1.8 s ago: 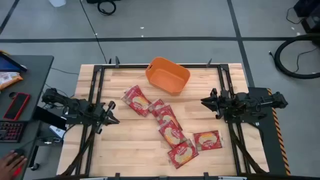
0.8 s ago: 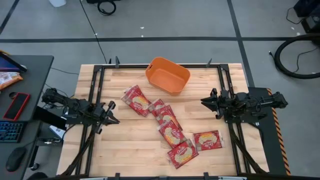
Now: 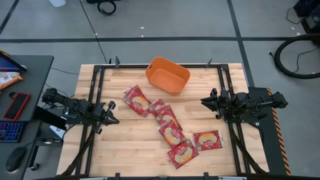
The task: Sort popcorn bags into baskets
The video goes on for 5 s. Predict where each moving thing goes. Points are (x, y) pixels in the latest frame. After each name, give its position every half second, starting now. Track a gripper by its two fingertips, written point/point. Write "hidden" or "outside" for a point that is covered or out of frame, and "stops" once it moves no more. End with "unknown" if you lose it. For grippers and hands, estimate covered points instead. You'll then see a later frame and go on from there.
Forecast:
red popcorn bag: (139, 103) (139, 103) (139, 103) (139, 103) (139, 103) (139, 103) (139, 103) (140, 103) (140, 101) (153, 93) (159, 87)
robot's left gripper: (120, 122)/(119, 123) (119, 121)/(118, 122) (118, 123)/(117, 124) (126, 120)/(126, 121) (135, 115)/(135, 119) (140, 109)/(140, 115) (138, 106)/(135, 112) (135, 101)/(132, 105) (132, 102)/(132, 103) (145, 91)/(145, 91) (161, 77)/(161, 78)

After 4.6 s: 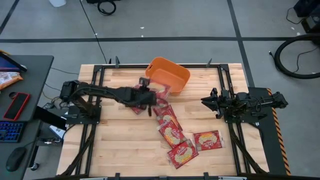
red popcorn bag: (157, 91) (160, 86) (163, 82) stops
red popcorn bag: (138, 98) (138, 98) (138, 98) (138, 98) (138, 98) (137, 98) (138, 97) (145, 96) (158, 87) (163, 78) (164, 76)
robot's left gripper: (149, 88)/(149, 89) (163, 76)/(162, 77) (161, 77)/(160, 82) (155, 101)/(153, 107) (135, 106)/(133, 111) (129, 99)/(127, 104) (131, 103)/(130, 105) (134, 101)/(134, 101) (154, 90)/(154, 91) (159, 79)/(159, 80) (158, 81)/(159, 86)

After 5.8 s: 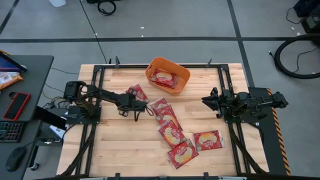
red popcorn bag: (137, 98) (138, 97) (138, 96) (151, 89) (163, 83) (165, 79) (165, 77) stops
robot's left gripper: (131, 96)/(128, 102) (133, 94)/(130, 99) (132, 99)/(132, 99) (144, 94)/(144, 95) (155, 84)/(155, 84) (158, 72)/(158, 73) (163, 93)/(162, 97) (163, 121)/(160, 125) (167, 134)/(162, 139) (169, 131)/(165, 134) (165, 128)/(165, 129)

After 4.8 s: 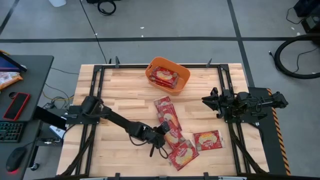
red popcorn bag: (172, 135) (170, 119) (171, 89) (165, 77) stops
red popcorn bag: (169, 122) (170, 123) (170, 123) (170, 123) (170, 123) (169, 125) (168, 130) (167, 135) (167, 135) (168, 132) (167, 118)
robot's left gripper: (167, 131)/(166, 131) (164, 115)/(163, 115) (166, 86)/(166, 87) (160, 74)/(160, 75) (164, 89)/(162, 95) (162, 116)/(158, 120) (162, 121)/(158, 124) (157, 125)/(153, 129) (159, 128)/(154, 132) (159, 126)/(157, 127) (158, 122)/(158, 122)

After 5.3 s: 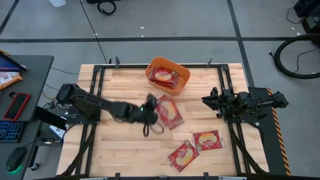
red popcorn bag: (166, 109) (167, 80) (164, 75) stops
red popcorn bag: (171, 116) (171, 116) (171, 116) (171, 116) (171, 116) (171, 116) (171, 114) (170, 88) (167, 75) (165, 73) (165, 73)
robot's left gripper: (158, 104)/(158, 104) (153, 72)/(153, 72) (158, 78)/(158, 81) (166, 111)/(163, 116) (167, 114)/(163, 119) (165, 113)/(164, 115) (165, 112)/(165, 112) (167, 89)/(167, 89) (160, 74)/(160, 75) (166, 99)/(164, 102) (161, 108)/(157, 113)

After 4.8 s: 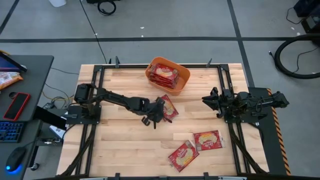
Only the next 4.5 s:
red popcorn bag: (166, 107) (166, 107) (167, 107) (170, 105) (170, 84) (168, 72) (165, 71) stops
robot's left gripper: (161, 110)/(158, 114) (161, 106)/(158, 110) (160, 106)/(158, 108) (162, 103)/(162, 103) (164, 80)/(164, 80) (160, 71)/(160, 73) (155, 84)/(156, 88) (138, 93)/(138, 96) (133, 98)/(134, 100) (128, 100)/(128, 102)
robot's right gripper: (202, 100)/(202, 98) (202, 101)/(202, 98) (203, 100)/(202, 98) (203, 100)/(202, 98) (203, 100)/(202, 97) (203, 100)/(202, 97) (203, 100)/(202, 97) (203, 100)/(202, 97) (203, 100)/(202, 97) (206, 95)/(205, 93)

